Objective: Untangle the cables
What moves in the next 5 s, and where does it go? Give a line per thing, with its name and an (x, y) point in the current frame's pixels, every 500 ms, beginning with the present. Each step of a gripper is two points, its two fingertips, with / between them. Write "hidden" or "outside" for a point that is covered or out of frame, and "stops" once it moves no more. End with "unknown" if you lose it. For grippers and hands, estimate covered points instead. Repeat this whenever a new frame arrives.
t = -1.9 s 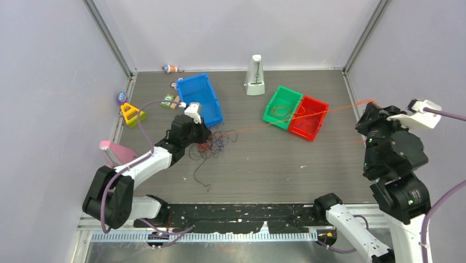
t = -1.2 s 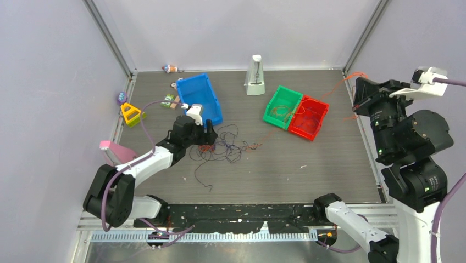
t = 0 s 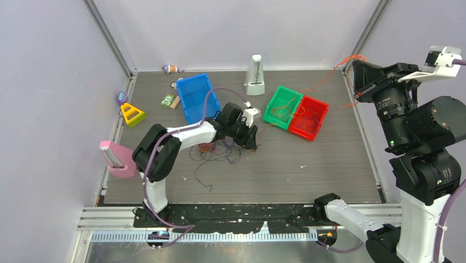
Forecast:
orange cable: (315, 94) (281, 117) (264, 128) (252, 136) (250, 135) (253, 148) (266, 162) (276, 165) (275, 170) (278, 172) (281, 171)
robot's left gripper: (252, 143)/(257, 147) (254, 129)/(254, 129) (255, 125)/(255, 125) (259, 126)/(259, 127) (259, 127)/(260, 127) (261, 127)/(261, 127) (263, 125)/(263, 125) (253, 128)/(262, 130) (234, 132)/(246, 137) (228, 137)/(240, 144) (215, 136)/(229, 142)
robot's right gripper: (355, 59)/(356, 59) (314, 96)/(314, 96) (270, 124)/(271, 124) (255, 131)/(255, 131) (253, 133)/(256, 131) (249, 135)/(254, 132) (250, 134)/(250, 134) (262, 136)/(262, 136) (279, 159)/(296, 160) (275, 168)/(296, 167) (269, 165)/(288, 158)

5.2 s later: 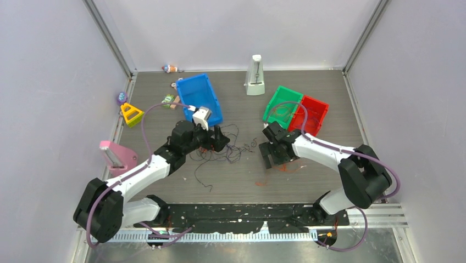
orange cable: (282, 170) (274, 169) (273, 148) (279, 111) (287, 107) (293, 103) (295, 104) (293, 105) (285, 108) stops
robot's left gripper: (215, 133)/(229, 139) (214, 132)/(228, 137) (214, 132)/(228, 137) (212, 131)/(227, 136) (212, 131)/(227, 136) (212, 131)/(227, 136) (212, 131)/(227, 136) (212, 131)/(227, 136) (212, 131)/(226, 136) (210, 131)/(225, 136) (201, 128)/(220, 133)
robot's right gripper: (270, 167)/(288, 160) (271, 158)/(272, 158) (270, 140)/(271, 140) (278, 95)/(279, 96) (288, 93)/(288, 94) (300, 89)/(301, 89) (307, 89)/(307, 89) (304, 92)/(305, 92) (279, 95)/(279, 95) (279, 100)/(286, 102) (269, 96)/(289, 98)

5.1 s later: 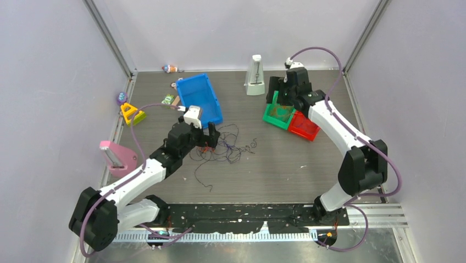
black cable: (232, 145) (232, 145) (232, 145) (232, 145) (234, 142) (244, 137) (257, 135) (261, 134) (268, 132) (272, 135) (270, 138)
black cable: (206, 159) (206, 159) (206, 159) (206, 159) (208, 159) (221, 158) (240, 158) (244, 160) (247, 163) (251, 166) (252, 167)
purple cable: (223, 148) (223, 148) (223, 148) (223, 148) (224, 146) (237, 143) (256, 142) (257, 145) (260, 152) (264, 156) (266, 157)
red cable: (207, 146) (207, 146) (207, 146) (207, 146) (209, 145) (225, 146) (249, 148) (251, 152) (257, 158) (262, 160) (264, 161)
robot's left gripper: (200, 128)/(219, 132) (194, 135)/(213, 137) (200, 144)/(217, 148) (204, 143)/(220, 148) (209, 141)/(224, 148) (212, 140)/(227, 148) (227, 127)/(240, 138) (259, 145)/(267, 153) (248, 163)/(252, 165) (235, 146)/(249, 157) (239, 121)/(254, 136)
robot's right gripper: (267, 98)/(287, 99) (247, 130)/(263, 124) (237, 143)/(248, 136) (245, 150)/(255, 145) (252, 147)/(252, 147) (262, 127)/(262, 127) (263, 118)/(264, 117) (265, 117)/(265, 117) (312, 84)/(312, 83) (301, 92)/(301, 92) (276, 107)/(277, 107)

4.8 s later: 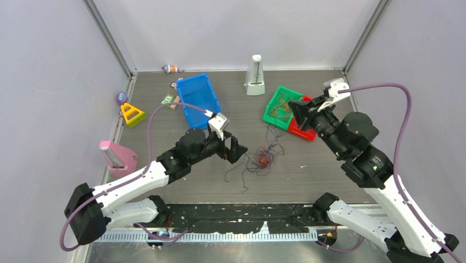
black cable: (273, 137) (267, 139) (253, 124) (249, 122) (213, 116) (215, 119) (216, 120) (213, 115) (216, 113) (226, 124) (233, 139)
black cable: (252, 167) (252, 167) (252, 167) (252, 167) (267, 162) (265, 161) (265, 161) (266, 161) (266, 163) (269, 166) (273, 166)
purple cable: (266, 158) (266, 157) (263, 156) (262, 156) (278, 156) (279, 155) (279, 155) (280, 155) (279, 154) (275, 154) (271, 154)
red cable: (264, 161) (264, 161) (264, 161) (264, 161) (278, 155) (279, 155) (280, 156) (280, 156) (279, 155) (275, 154) (269, 153)
robot's left gripper: (232, 135)/(247, 147) (250, 116)/(263, 130) (253, 118)/(253, 118) (249, 115)/(249, 116) (182, 91)/(183, 91) (178, 95)/(178, 95) (182, 94)/(182, 94) (180, 87)/(180, 87) (183, 88)/(183, 88) (208, 110)/(208, 110) (233, 123)/(238, 127)
robot's right gripper: (289, 101)/(289, 101) (266, 114)/(266, 113) (256, 140)/(273, 130) (257, 145)/(269, 142) (293, 142)/(295, 143) (291, 141)/(306, 148) (275, 134)/(294, 134) (256, 123)/(269, 118) (257, 126)/(258, 126) (254, 128)/(254, 128) (246, 128)/(246, 128)

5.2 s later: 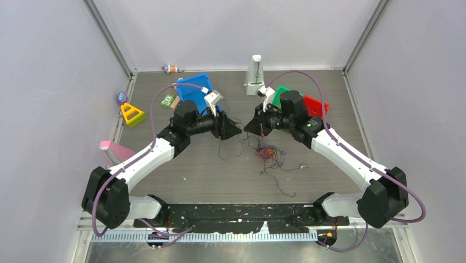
black cable: (234, 144) (237, 145) (235, 142) (236, 144) (235, 144) (233, 145) (230, 142) (219, 142) (215, 151) (234, 164) (235, 164)
purple cable: (270, 154) (268, 155) (268, 155) (268, 155) (268, 155) (268, 155) (267, 155) (274, 153) (280, 155) stops
red cable: (267, 153) (265, 154) (265, 154) (265, 154) (265, 154) (265, 154) (264, 154) (274, 153) (279, 155) stops
robot's left gripper: (236, 125)/(242, 130) (234, 124)/(242, 130) (240, 121)/(245, 122) (243, 123)/(245, 125) (242, 126)/(242, 126) (238, 128)/(238, 128) (236, 127)/(236, 127) (214, 116)/(214, 116) (213, 136)/(214, 136) (208, 144)/(227, 149) (222, 153)/(223, 154)
robot's right gripper: (244, 129)/(245, 129) (243, 130)/(244, 130) (243, 130)/(243, 130) (244, 129)/(244, 129) (244, 128)/(245, 128) (242, 132)/(254, 124) (248, 142)/(259, 138) (274, 141)/(275, 141) (276, 139)/(290, 143) (276, 135)/(291, 138) (277, 135)/(291, 138)

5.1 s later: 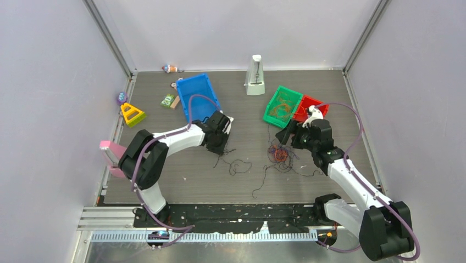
black cable: (233, 162) (231, 158) (204, 121) (195, 89) (197, 95) (200, 102) stops
black cable: (280, 166) (280, 166) (280, 166) (280, 166) (280, 166) (280, 166) (277, 167) (265, 169) (257, 170) stops
purple cable: (280, 155) (280, 155) (280, 155) (280, 155) (280, 155) (280, 155) (277, 157) (263, 160) (251, 161) stops
red cable: (280, 155) (280, 155) (280, 155) (280, 155) (280, 155) (280, 155) (276, 156) (262, 161) (252, 163) stops
robot's left gripper: (222, 154)/(222, 154) (219, 137)/(219, 137) (198, 96)/(198, 96) (186, 52)/(186, 52) (191, 89)/(197, 88) (195, 98)/(214, 98) (203, 130)/(222, 134) (209, 138)/(225, 145) (217, 139)/(232, 149) (225, 138)/(239, 148) (226, 141)/(235, 148)
robot's right gripper: (277, 135)/(292, 138) (277, 135)/(291, 138) (277, 132)/(291, 134) (276, 129)/(290, 132) (276, 129)/(290, 132) (280, 134)/(297, 138) (275, 146)/(283, 147) (243, 150)/(252, 148) (253, 148)/(268, 145) (255, 160)/(267, 156) (246, 164)/(259, 159)

